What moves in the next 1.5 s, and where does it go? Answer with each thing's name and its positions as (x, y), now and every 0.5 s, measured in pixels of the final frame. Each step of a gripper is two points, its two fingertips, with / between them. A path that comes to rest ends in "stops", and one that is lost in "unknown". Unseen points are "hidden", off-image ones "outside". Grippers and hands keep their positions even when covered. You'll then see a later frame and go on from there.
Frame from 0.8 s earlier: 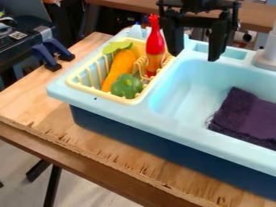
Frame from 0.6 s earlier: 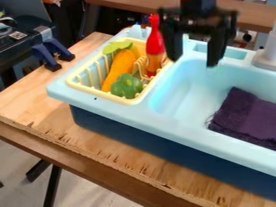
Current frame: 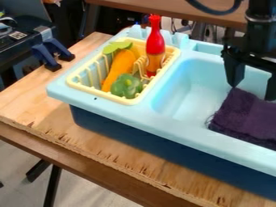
black robot gripper: (234, 86)/(269, 100) (239, 83)/(271, 96) (235, 97)/(268, 112) (232, 108)/(266, 123)

